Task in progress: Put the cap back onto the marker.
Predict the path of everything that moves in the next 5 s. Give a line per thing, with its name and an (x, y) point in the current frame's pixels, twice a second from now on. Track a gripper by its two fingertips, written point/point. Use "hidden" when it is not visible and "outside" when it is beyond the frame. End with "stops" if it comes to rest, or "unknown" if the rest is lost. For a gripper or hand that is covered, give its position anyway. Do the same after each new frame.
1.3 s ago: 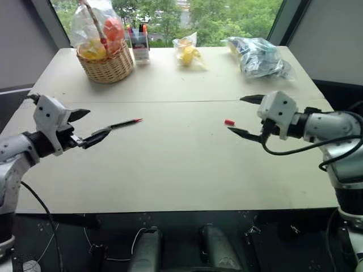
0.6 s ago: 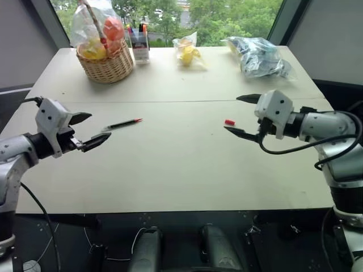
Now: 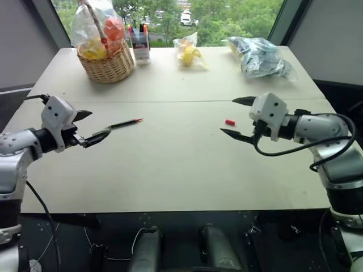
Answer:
black marker with red tip: (121, 125) (121, 125) (121, 125) (122, 125) (124, 130) (126, 137) (127, 140) (128, 138) (128, 138) (127, 139) (133, 143)
left gripper: (93, 113)/(111, 131) (102, 115)/(118, 131) (110, 116)/(125, 130) (118, 119)/(129, 129) (125, 126)/(127, 129) (128, 134)/(130, 137) (128, 136)/(132, 143) (128, 134)/(136, 146) (129, 134)/(137, 146) (129, 136)/(132, 139) (135, 140)/(137, 144)
right gripper: (231, 101)/(220, 129) (239, 101)/(225, 128) (247, 101)/(230, 128) (254, 101)/(235, 128) (255, 99)/(236, 126) (253, 99)/(234, 126) (251, 100)/(232, 127) (249, 100)/(232, 128) (247, 100)/(230, 128) (248, 100)/(230, 128) (242, 102)/(227, 126)

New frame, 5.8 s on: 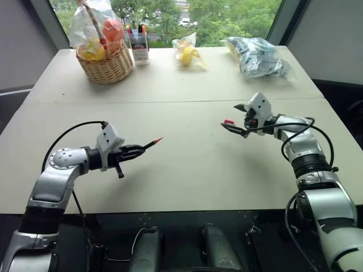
black marker with red tip: (141, 150) (139, 150) (138, 151) (138, 150) (139, 150) (151, 143) (158, 141) (159, 140) stops
red marker cap: (230, 122) (230, 122) (229, 122) (226, 122) (223, 122) (208, 127) (199, 131) (196, 133) (194, 134) stops
left gripper: (143, 147)/(145, 151) (141, 148)/(143, 152) (141, 148)/(143, 152) (141, 148)/(143, 152) (142, 147)/(143, 151) (155, 140)/(156, 144) (161, 138)/(162, 142) (162, 138)/(163, 142) stops
right gripper: (233, 107)/(221, 124) (233, 113)/(220, 127) (232, 118)/(220, 129) (228, 120)/(221, 127) (225, 121)/(222, 125) (210, 125)/(208, 130) (200, 128)/(199, 133) (197, 130)/(196, 135) (195, 131)/(195, 136) stops

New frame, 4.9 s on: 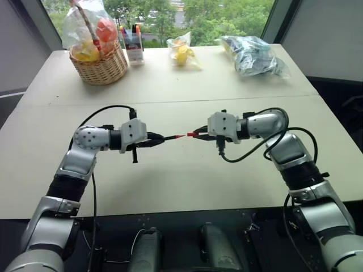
black marker with red tip: (161, 139) (161, 139) (161, 142) (161, 142) (162, 142) (162, 142) (163, 142) (163, 143) (162, 143) (162, 143) (154, 143)
red marker cap: (192, 134) (190, 134) (191, 135) (193, 134) (193, 135) (192, 137) (188, 138) (184, 140) (183, 142) (183, 141) (173, 138)
left gripper: (164, 137)/(165, 141) (164, 137)/(165, 141) (164, 139)/(164, 143) (164, 139)/(165, 143) (165, 139)/(166, 143) (165, 139)/(166, 143) (167, 139)/(167, 143) (167, 140)/(167, 144) (166, 141)/(166, 145) (166, 140)/(166, 144) (156, 141)/(157, 144)
right gripper: (193, 131)/(193, 137) (191, 131)/(191, 137) (192, 133)/(192, 138) (195, 132)/(194, 137) (195, 133)/(194, 138) (193, 134)/(192, 139) (189, 135)/(189, 141) (187, 137)/(187, 142) (184, 138)/(184, 144) (184, 138)/(183, 143) (176, 133)/(179, 157)

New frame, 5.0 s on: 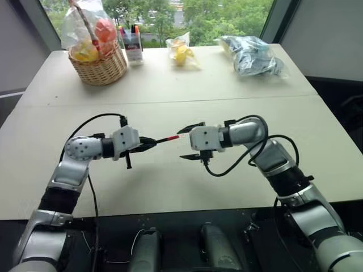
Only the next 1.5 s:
black marker with red tip: (154, 143) (134, 145) (115, 146) (108, 152)
red marker cap: (173, 138) (148, 135) (123, 132) (115, 136)
left gripper: (156, 141)/(157, 144) (135, 143)/(138, 145) (115, 145)/(119, 146) (98, 149)/(123, 151)
right gripper: (176, 133)/(179, 157) (183, 121)/(182, 144) (190, 109)/(184, 131) (192, 102)/(187, 125)

